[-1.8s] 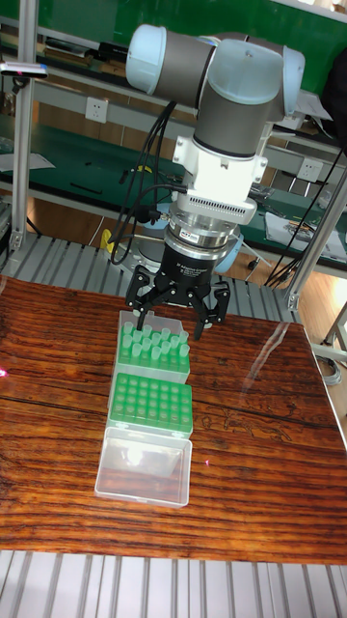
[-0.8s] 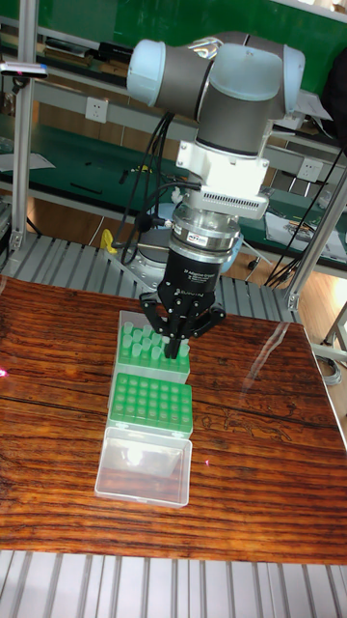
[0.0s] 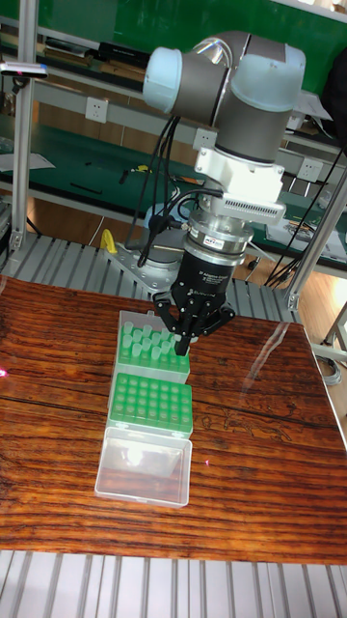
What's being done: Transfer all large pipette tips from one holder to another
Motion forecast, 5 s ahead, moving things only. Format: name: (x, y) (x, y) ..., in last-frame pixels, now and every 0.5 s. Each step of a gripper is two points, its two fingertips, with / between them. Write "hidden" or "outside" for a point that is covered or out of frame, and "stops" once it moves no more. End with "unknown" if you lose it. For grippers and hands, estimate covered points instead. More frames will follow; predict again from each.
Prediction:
black two-finger gripper: (179, 354)/(183, 355) (174, 353)/(177, 353) (162, 359)/(165, 359) (159, 348)/(163, 348) (171, 347)/(175, 348) (185, 353)/(189, 354) (188, 357)/(192, 357) (191, 357)/(195, 357) (193, 357)/(197, 357) (195, 356)/(198, 357) (188, 355)/(197, 355)

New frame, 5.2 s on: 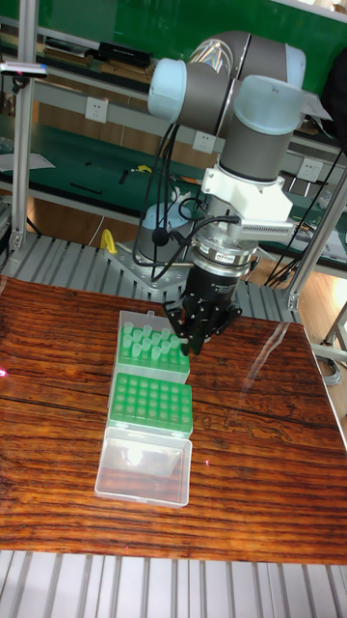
black two-finger gripper: (185, 355)/(196, 354) (177, 352)/(200, 350) (179, 353)/(201, 351) (180, 354)/(200, 352) (179, 355)/(197, 353) (178, 355)/(195, 353) (177, 355)/(194, 353) (178, 355)/(193, 354) (179, 355)/(192, 354) (180, 353)/(192, 353) (181, 352)/(192, 351)

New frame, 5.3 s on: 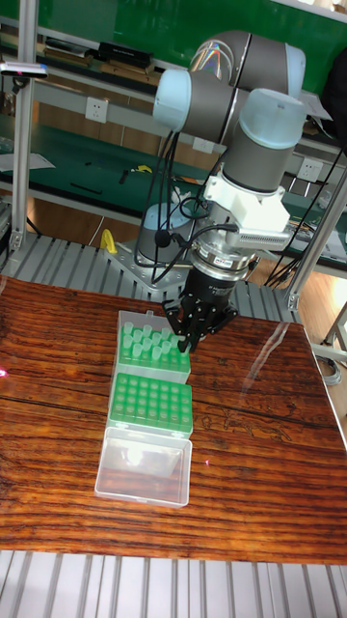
large translucent pipette tip: (182, 365) (184, 358) (186, 346) (187, 334) (189, 325) (189, 320) (189, 315) (198, 318) (202, 323) (199, 325) (191, 322)
black two-finger gripper: (182, 351)/(192, 351) (185, 343)/(195, 343) (188, 329)/(199, 329) (191, 314)/(202, 314) (192, 304)/(203, 304) (192, 298)/(203, 298) (191, 292)/(203, 292) (198, 292)/(210, 292) (202, 294)/(214, 294) (199, 296)/(211, 296) (192, 294)/(204, 294)

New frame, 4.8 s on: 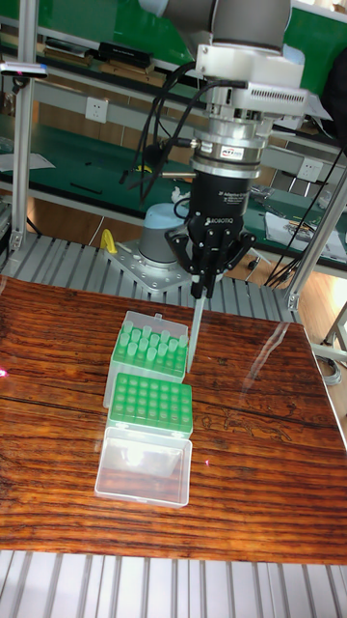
large translucent pipette tip: (197, 326) (186, 319) (187, 325) (188, 329) (187, 323) (184, 316) (183, 315) (188, 319) (189, 321) (186, 322) (182, 326)
black two-finger gripper: (197, 298)/(209, 298) (187, 292)/(199, 292) (187, 297)/(200, 298) (189, 300)/(202, 300) (188, 294)/(201, 294) (186, 287)/(198, 287) (185, 286)/(197, 287) (189, 290)/(201, 290) (190, 292)/(203, 292) (187, 292)/(200, 293) (184, 296)/(196, 297)

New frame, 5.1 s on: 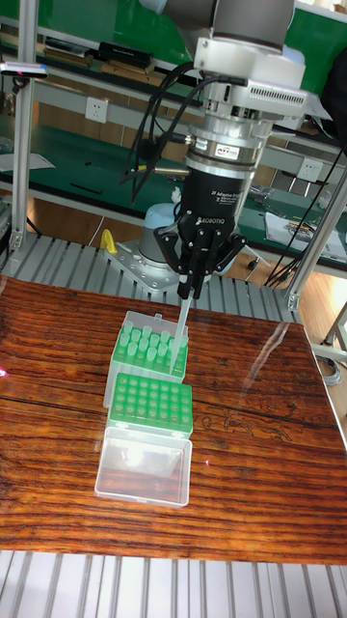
large translucent pipette tip: (181, 327) (181, 328) (181, 334) (190, 348) (195, 365) (175, 366) (152, 362) (138, 361) (127, 361) (129, 362) (130, 364)
black two-finger gripper: (183, 298)/(196, 298) (183, 299)/(196, 300) (183, 304)/(196, 305) (191, 317)/(204, 318) (196, 333)/(210, 333) (177, 333)/(190, 333) (154, 329)/(168, 329) (140, 329)/(154, 329) (128, 329)/(143, 329) (132, 331)/(145, 331) (133, 334)/(146, 333)

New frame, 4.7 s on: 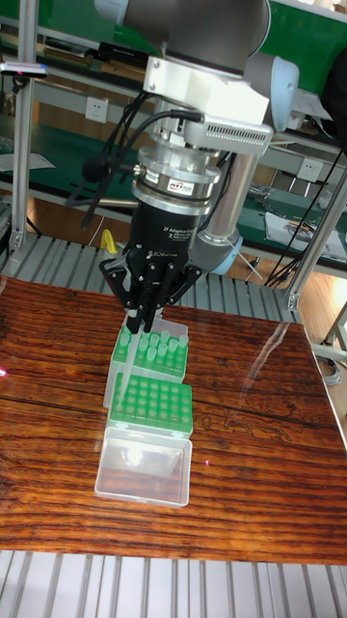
large translucent pipette tip: (130, 363) (130, 365) (129, 365) (130, 365) (124, 395) (119, 425) stops
black two-finger gripper: (133, 332)/(146, 332) (133, 335)/(146, 334) (132, 336)/(145, 335) (132, 334)/(146, 333) (133, 331)/(152, 329) (134, 328)/(156, 325) (173, 319)/(192, 318) (179, 321)/(197, 320) (185, 322)/(202, 322) (185, 324)/(201, 323) (182, 326)/(198, 326)

